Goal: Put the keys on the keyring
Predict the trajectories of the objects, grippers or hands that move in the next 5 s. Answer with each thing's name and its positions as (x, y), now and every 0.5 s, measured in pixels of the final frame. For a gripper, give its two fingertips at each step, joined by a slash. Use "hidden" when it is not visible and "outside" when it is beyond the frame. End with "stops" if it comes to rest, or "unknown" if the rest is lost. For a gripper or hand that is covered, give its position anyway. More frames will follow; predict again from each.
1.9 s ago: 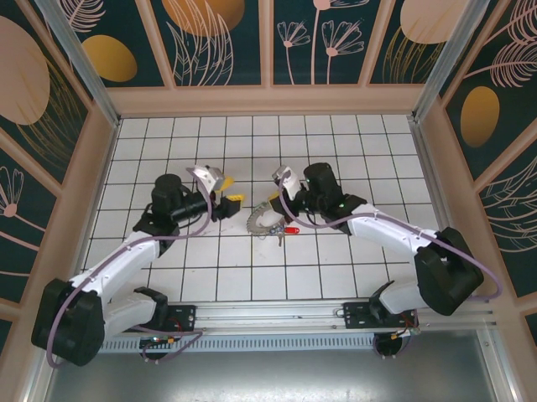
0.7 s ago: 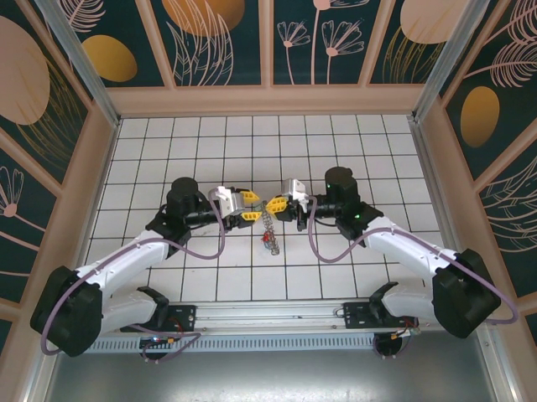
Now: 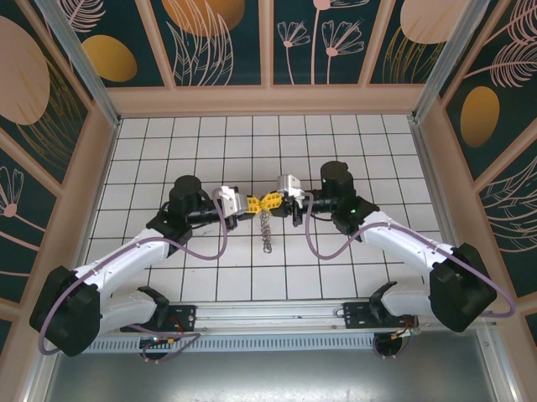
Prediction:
large metal keyring holder: (265, 224) (260, 216) (260, 218) (259, 220) (261, 220) (264, 219) (263, 224) (263, 222) (263, 221) (260, 220) (256, 219)
key with red tag: (266, 234) (262, 229) (261, 230) (260, 231) (261, 231) (262, 230) (264, 235) (264, 231) (264, 227) (264, 229) (258, 226)
key with blue tag: (267, 243) (264, 237) (263, 239) (261, 241) (262, 241) (265, 240) (263, 244) (263, 241) (263, 239) (263, 239) (254, 238)
robot's left gripper: (262, 206)/(263, 207) (257, 205)/(257, 206) (256, 208)/(256, 209) (256, 208)/(256, 209) (255, 207)/(255, 209) (251, 194)/(254, 211) (256, 194)/(258, 205) (259, 199)/(260, 210) (262, 203)/(262, 207) (257, 203)/(257, 204) (254, 206)/(254, 207)
robot's right gripper: (261, 205)/(261, 205) (268, 215)/(268, 202) (265, 214)/(265, 202) (259, 211)/(259, 205) (259, 208)/(259, 208) (266, 200)/(266, 200) (267, 205)/(267, 205) (267, 204)/(267, 204) (265, 206)/(265, 205) (263, 206)/(263, 199) (264, 210)/(264, 201)

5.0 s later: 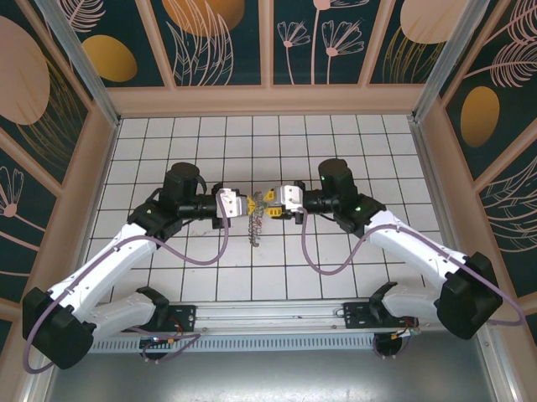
large metal keyring holder: (256, 219) (255, 220) (255, 219) (254, 217) (254, 216) (256, 219) (272, 204) (324, 174) (330, 172) stops
key with red tag: (258, 226) (256, 232) (257, 229) (258, 226) (258, 225) (257, 230) (262, 221) (326, 188) (337, 187) (333, 191) (334, 191)
key with blue tag: (254, 238) (255, 242) (255, 239) (255, 237) (255, 235) (255, 240) (265, 227) (319, 191) (327, 190) (323, 195) (323, 197)
robot's left gripper: (254, 206)/(254, 207) (254, 206)/(254, 206) (253, 207)/(253, 207) (251, 197)/(253, 207) (250, 197)/(252, 207) (253, 201)/(254, 207) (247, 179)/(255, 204) (243, 172)/(260, 180) (260, 193)/(271, 199) (266, 201)/(277, 209) (260, 211)/(272, 219)
robot's right gripper: (265, 210)/(264, 201) (257, 212)/(257, 206) (256, 209)/(256, 206) (255, 209)/(255, 209) (256, 202)/(256, 202) (257, 205)/(257, 205) (272, 194)/(272, 194) (329, 159)/(329, 158) (340, 156)/(340, 156) stops

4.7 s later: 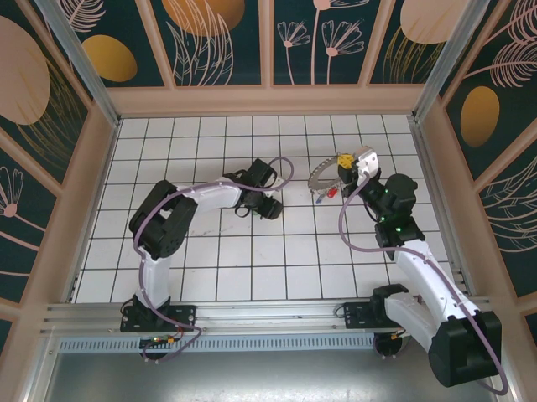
key with green tag: (259, 214) (257, 217) (255, 220) (255, 220) (254, 220) (254, 220) (253, 220) (250, 218) stops
key with red tag: (331, 193) (335, 191) (339, 188) (336, 186) (338, 186) (341, 189) (341, 189) (342, 190) (342, 191) (342, 190) (335, 195)
key with blue tag: (321, 198) (325, 196) (329, 194) (326, 192) (329, 192) (332, 196) (332, 195) (332, 196) (333, 196) (332, 195) (326, 201)
robot's left gripper: (265, 205)/(276, 212) (264, 198)/(273, 205) (259, 206)/(267, 213) (263, 209)/(269, 216) (260, 209)/(265, 215) (258, 208)/(265, 217) (257, 212)/(261, 216) (256, 211)/(258, 213) (251, 207)/(255, 212) stops

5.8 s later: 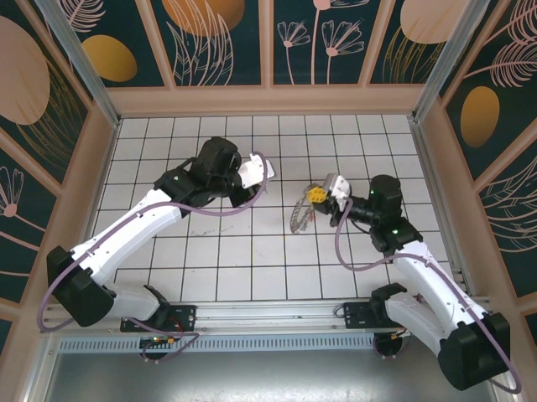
large metal keyring holder: (304, 209) (285, 222) (279, 224) (279, 229) (279, 237) (273, 241) (273, 241) (274, 241) (275, 240) (281, 236) (286, 228)
key with green tag: hidden hidden (276, 204) (274, 210) (276, 217) (272, 220) (272, 222) (272, 224) (273, 225) (275, 220) (278, 213)
key with red tag: (311, 217) (288, 229) (270, 229) (279, 237) (275, 243) (268, 243) (271, 245) (273, 248) (275, 250) (282, 246) (285, 236)
key with blue tag: (305, 225) (285, 240) (269, 241) (282, 246) (279, 253) (272, 255) (273, 256) (275, 258) (277, 259) (283, 256) (286, 247)
robot's left gripper: (261, 182)/(261, 183) (272, 196)/(272, 196) (275, 199)/(275, 200) (275, 205)/(275, 205) (276, 213)/(275, 214) (274, 215)/(273, 216) (272, 218)/(272, 219) (272, 220)/(272, 221) (273, 223)/(272, 223) (274, 220)/(273, 221) (277, 218)/(277, 218)
robot's right gripper: (308, 195)/(308, 195) (289, 207)/(289, 206) (285, 208)/(285, 208) (280, 215)/(280, 214) (280, 220)/(280, 220) (276, 225)/(276, 225) (276, 227)/(276, 227) (277, 227)/(276, 227) (277, 227)/(277, 227) (282, 221)/(282, 221) (284, 214)/(284, 214)

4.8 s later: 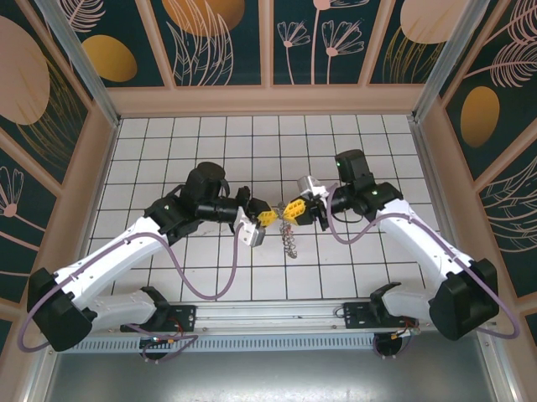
large metal keyring holder: (287, 230) (285, 224) (283, 220) (281, 220) (282, 221) (279, 232) (278, 232) (280, 229) (278, 230) (275, 230) (272, 230)
key with red tag: (289, 239) (280, 232) (275, 227) (281, 229) (280, 229) (275, 243) (274, 239) (282, 239) stops
key with blue tag: (289, 250) (282, 243) (277, 238) (284, 240) (284, 238) (273, 248) (269, 246) (279, 248) (276, 249) stops
robot's left gripper: (276, 217)/(276, 217) (279, 207)/(279, 208) (279, 206)/(279, 207) (277, 209)/(277, 210) (274, 209)/(274, 210) (275, 198)/(275, 199) (272, 201)/(273, 201) (265, 210)/(266, 211) (266, 208)/(266, 209) (269, 204)/(269, 205) (271, 208)/(271, 209)
robot's right gripper: (284, 217)/(284, 217) (285, 203)/(285, 203) (283, 200)/(283, 200) (282, 204)/(282, 204) (281, 206)/(281, 206) (280, 218)/(280, 218) (282, 218)/(282, 218) (284, 218)/(284, 218) (282, 213)/(282, 212) (278, 214)/(278, 214) (277, 216)/(277, 216)

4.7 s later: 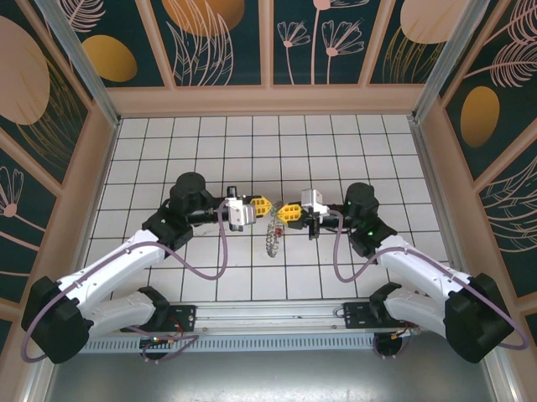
large metal keyring holder: (274, 229) (271, 231) (274, 233) (277, 231) (280, 226) (282, 224) (278, 221) (283, 221) (279, 221) (279, 224) (273, 218)
key with red tag: (279, 233) (277, 240) (275, 242) (276, 241) (271, 234) (270, 232) (276, 231) (275, 228) (289, 225) (265, 230) (268, 227)
key with blue tag: (275, 245) (271, 249) (274, 252) (275, 249) (275, 244) (276, 243) (276, 241) (273, 239) (280, 237) (263, 241) (263, 236)
robot's left gripper: (270, 205)/(271, 206) (271, 210)/(271, 211) (271, 214)/(270, 214) (271, 215)/(271, 215) (271, 214)/(271, 215) (273, 213)/(273, 218) (274, 206)/(274, 222) (275, 205)/(276, 216) (276, 204)/(276, 212) stops
robot's right gripper: (278, 215)/(278, 215) (276, 216)/(276, 216) (278, 216)/(278, 215) (280, 215)/(280, 214) (281, 210)/(281, 209) (282, 208)/(282, 208) (282, 205)/(282, 205) (282, 205)/(282, 205) (282, 206)/(282, 206) (279, 209)/(279, 208) (277, 210)/(277, 208)

